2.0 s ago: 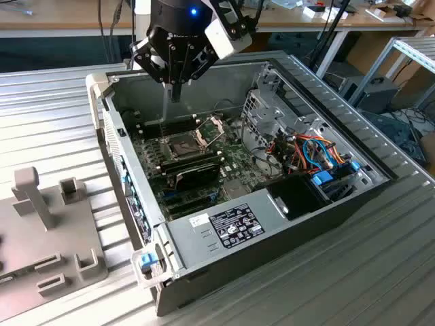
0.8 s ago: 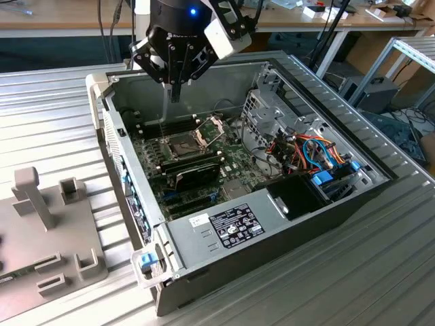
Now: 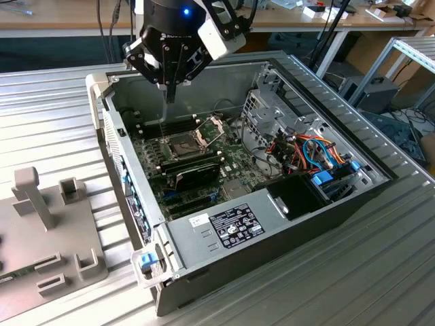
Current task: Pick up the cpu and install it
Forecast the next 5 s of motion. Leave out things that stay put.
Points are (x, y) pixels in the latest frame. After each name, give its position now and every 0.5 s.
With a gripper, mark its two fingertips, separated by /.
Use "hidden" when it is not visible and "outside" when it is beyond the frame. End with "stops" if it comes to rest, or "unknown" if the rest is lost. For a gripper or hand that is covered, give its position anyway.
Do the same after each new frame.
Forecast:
gripper: (169, 100)/(169, 100) (167, 101)/(166, 101) (166, 101)/(165, 101) (165, 101)/(165, 101) (165, 101)/(164, 101) (162, 102)/(162, 102) (160, 102)/(159, 102) (160, 102)/(159, 102) (159, 102)/(158, 102) stops

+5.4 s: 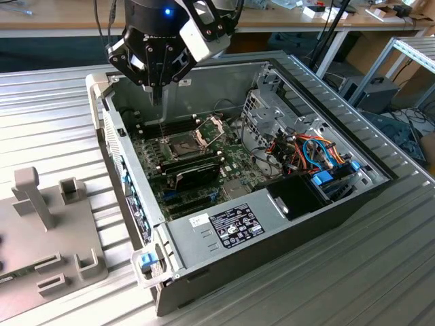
gripper: (156, 103)/(155, 103) (155, 103)/(155, 103) (154, 103)/(153, 103) (153, 103)/(152, 103) (152, 103)/(151, 103) (151, 104)/(151, 104) (150, 104)/(150, 104) (150, 104)/(149, 104) (149, 104)/(148, 104) (146, 104)/(146, 104) (143, 105)/(142, 105)

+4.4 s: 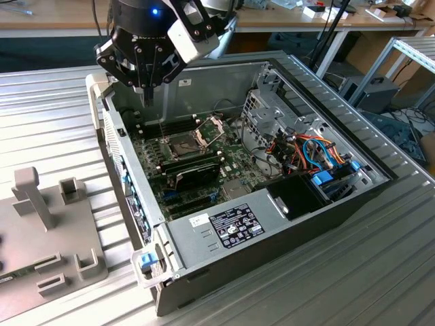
gripper: (147, 104)/(147, 104) (143, 105)/(143, 105) (140, 106)/(139, 106) (136, 106)/(136, 106) (134, 107)/(133, 107) (131, 107)/(130, 107) (127, 108)/(127, 108) (123, 109)/(123, 109) (120, 109)/(119, 109) (117, 110)/(117, 110) (114, 110)/(113, 110)

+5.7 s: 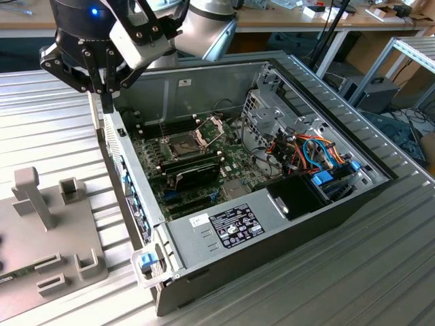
gripper: (108, 111)/(108, 111) (104, 112)/(104, 112) (101, 113)/(101, 113) (98, 113)/(98, 113) (96, 113)/(96, 113) (94, 114)/(94, 114) (89, 115)/(89, 115) (85, 116)/(84, 116) (79, 117)/(78, 117) (74, 117)/(74, 117) (67, 119)/(67, 119)

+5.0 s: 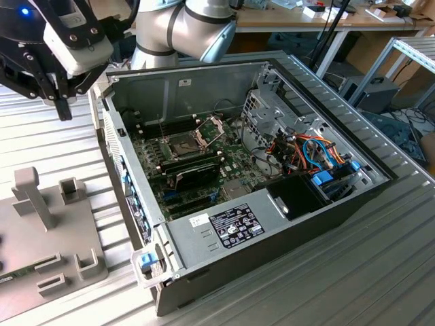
gripper: (67, 119)/(67, 119) (60, 120)/(60, 120) (52, 122)/(51, 122) (44, 123)/(43, 123) (36, 124)/(36, 125) (30, 126)/(30, 126) (23, 127)/(22, 127) (17, 128)/(16, 128) (10, 129)/(9, 129) (3, 131)/(2, 131) outside

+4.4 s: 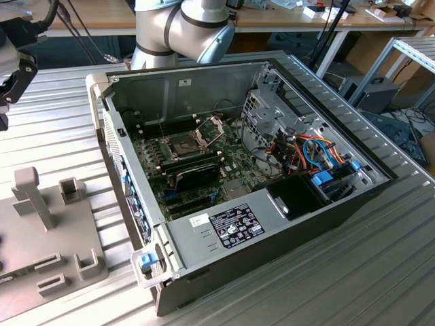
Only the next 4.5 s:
gripper: (4, 130)/(4, 131) outside outside outside outside outside outside outside outside outside

